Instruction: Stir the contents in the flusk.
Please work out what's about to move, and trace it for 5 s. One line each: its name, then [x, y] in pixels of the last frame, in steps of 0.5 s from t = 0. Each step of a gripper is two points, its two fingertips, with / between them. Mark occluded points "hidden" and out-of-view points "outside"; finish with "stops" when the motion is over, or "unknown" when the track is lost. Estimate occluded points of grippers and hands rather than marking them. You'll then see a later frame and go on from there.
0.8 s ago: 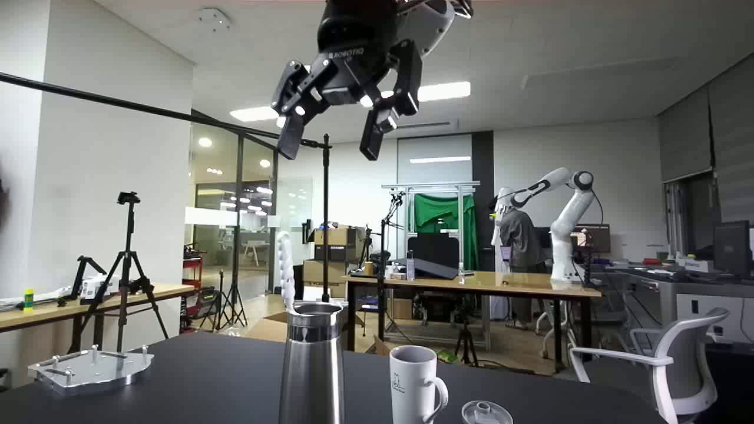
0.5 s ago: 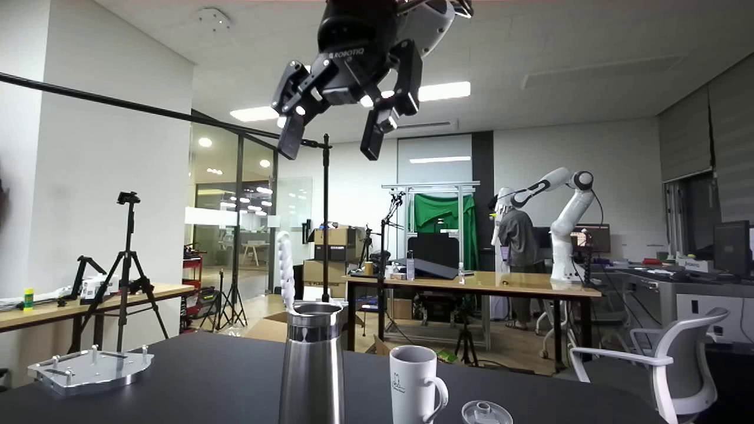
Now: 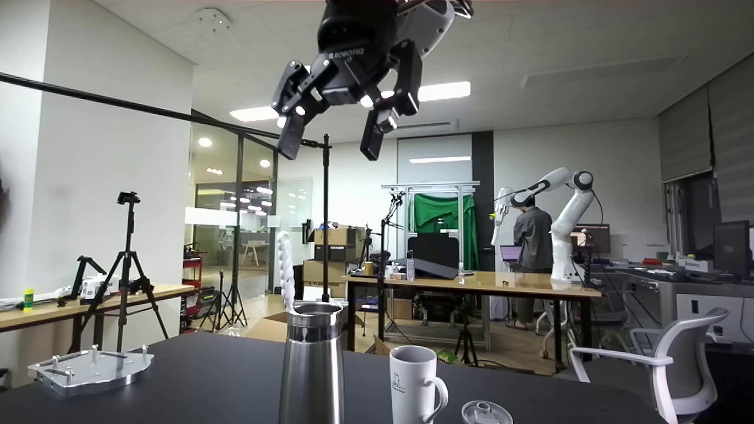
white twisted stirring stick: [293, 316] [293, 316] [293, 316] [293, 316] [293, 316] [293, 316] [295, 316] [300, 312] [310, 279] [309, 310] [301, 320]
stainless steel flask: [313, 372] [313, 372] [313, 372] [313, 372] [313, 372] [313, 372] [314, 372] [315, 372] [313, 373] [296, 381] [285, 385]
gripper: [367, 158]/[290, 158] [340, 195]/[270, 193] [317, 239]/[252, 245] [306, 264]/[253, 272] [301, 263]/[259, 269] [299, 272]/[267, 276] [291, 280]/[280, 281] [292, 281]/[284, 281] [309, 235]/[300, 235] [323, 260]/[314, 258] [312, 284]/[302, 282]

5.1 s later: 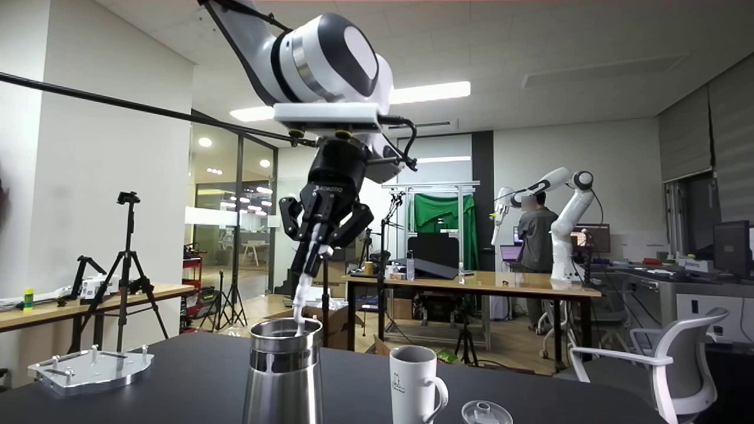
white twisted stirring stick: [299, 318] [295, 259] [293, 322] [288, 327] [281, 309] [277, 325] [285, 279] [285, 322] [288, 303] [291, 262] [277, 336]
gripper: [309, 276]/[299, 275] [296, 211]/[286, 210] [297, 295]/[285, 294] [298, 282]/[286, 282] [287, 255]/[275, 255] [285, 292]/[272, 292] [294, 219]/[283, 220] [296, 267]/[283, 267] [296, 270]/[284, 270] [295, 199]/[284, 199] [287, 293]/[273, 292]

